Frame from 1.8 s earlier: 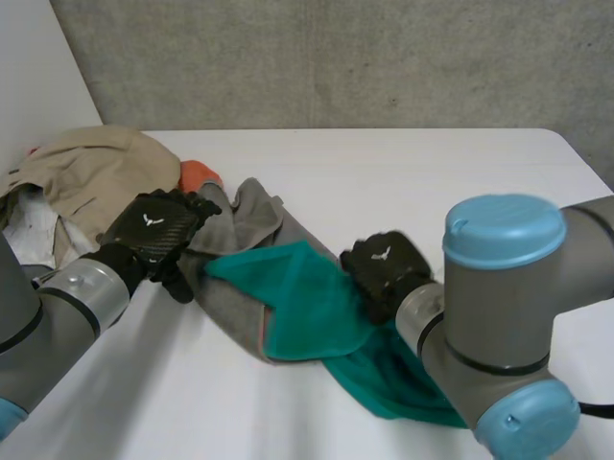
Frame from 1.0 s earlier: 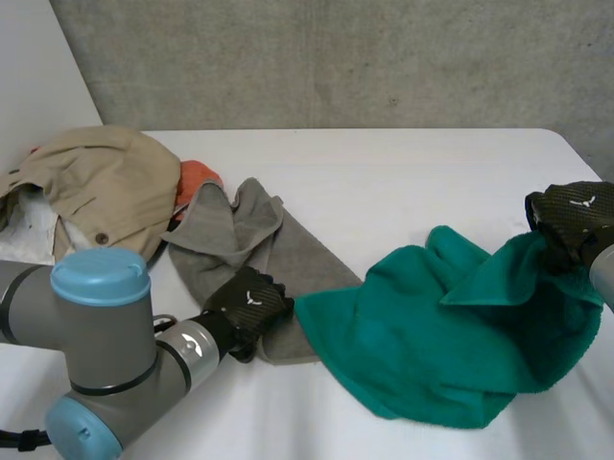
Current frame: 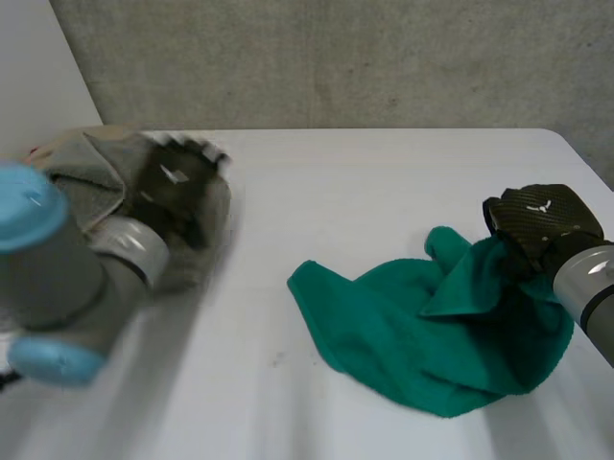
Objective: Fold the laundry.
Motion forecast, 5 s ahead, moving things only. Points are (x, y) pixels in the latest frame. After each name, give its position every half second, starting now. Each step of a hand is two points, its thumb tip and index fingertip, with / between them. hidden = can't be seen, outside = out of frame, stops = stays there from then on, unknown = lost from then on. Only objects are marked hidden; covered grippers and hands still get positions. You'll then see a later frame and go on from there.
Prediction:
green towel: (446, 324) (447, 326) (369, 331) (362, 322) (353, 310) (335, 288) (329, 262) (288, 158) (272, 220) (319, 268) (369, 288)
left robot hand: (199, 243)/(224, 159) (321, 312)/(341, 289) (257, 201)/(268, 184) (258, 163)/(270, 144) (257, 124)/(271, 102) (247, 83)/(260, 56) (228, 44)/(241, 15) outside (276, 158)/(297, 129) (264, 149)/(293, 101) (240, 217)/(258, 188)
right robot hand: (514, 272)/(499, 241) (508, 272)/(493, 240) (523, 379)/(460, 284) (470, 326)/(427, 250) (421, 288)/(394, 233) (392, 302)/(373, 272) (402, 277)/(387, 253) (482, 50)/(476, 19) (425, 259)/(392, 183) (357, 244)/(340, 213) (448, 252)/(427, 225)

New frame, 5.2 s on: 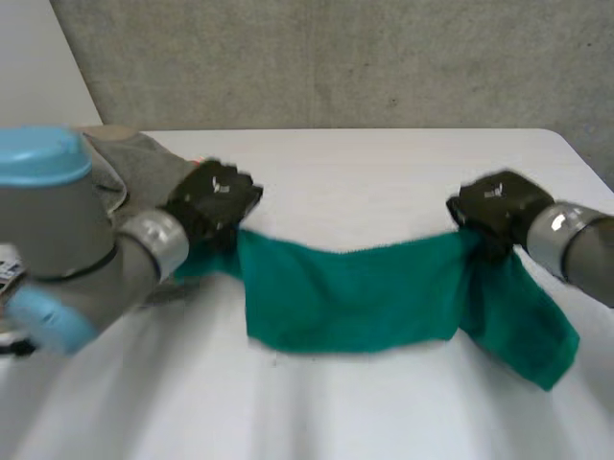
green towel: (389, 295) (420, 55) (363, 286) (363, 286) (373, 286) (388, 295) (387, 207) (385, 231) (384, 289) (397, 284) (401, 277)
left robot hand: (230, 244)/(245, 222) (228, 101)/(248, 67) (208, 276)/(258, 198) (200, 330)/(228, 275) (206, 333)/(223, 298) (206, 317)/(219, 298) (206, 159)/(220, 140) (198, 213)/(212, 195) (187, 329)/(201, 312) (234, 269)/(248, 254) (245, 215)/(270, 161)
right robot hand: (485, 255)/(462, 230) (497, 137)/(480, 101) (482, 310)/(444, 221) (490, 314)/(454, 253) (511, 295)/(496, 264) (550, 315)/(537, 289) (558, 183)/(545, 157) (573, 228)/(560, 201) (592, 327)/(578, 298) (567, 281)/(552, 259) (566, 240)/(552, 175)

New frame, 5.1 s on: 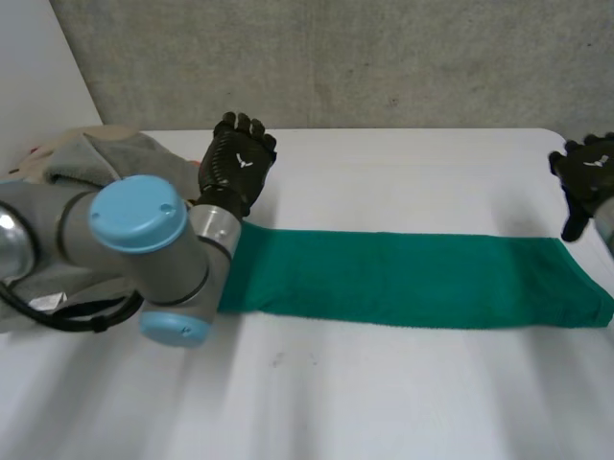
green towel: (401, 278) (401, 278) (419, 281) (368, 284) (355, 285) (355, 285) (355, 285) (345, 287) (335, 289) (329, 291) (329, 292)
left robot hand: (244, 211)/(272, 147) (236, 255)/(266, 172) (206, 241)/(233, 152) (233, 239)/(264, 145) (246, 247)/(277, 149) (251, 257)/(281, 155) (256, 266)/(286, 162) (273, 273)/(298, 176) (290, 280)/(309, 190) (296, 290)/(315, 204) (299, 291)/(336, 198)
right robot hand: (569, 237)/(555, 161) (578, 310)/(577, 283) (538, 223)/(524, 197) (417, 275)/(374, 217) (407, 299)/(369, 245) (429, 308)/(406, 269) (452, 317)/(444, 292) (420, 305)/(406, 261) (388, 292)/(368, 229) (374, 292)/(353, 216) (378, 321)/(359, 245)

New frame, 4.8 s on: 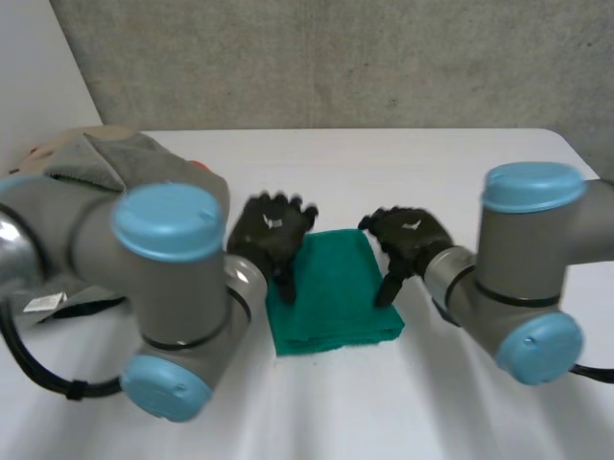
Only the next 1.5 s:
green towel: (329, 292) (329, 292) (420, 237) (475, 204)
left robot hand: (289, 299)/(312, 212) (315, 280)/(373, 178) (312, 278)/(371, 178) (310, 277)/(369, 177)
right robot hand: (382, 302)/(364, 225) (372, 350)/(352, 274) (455, 261)/(450, 215) (505, 207)/(508, 180)

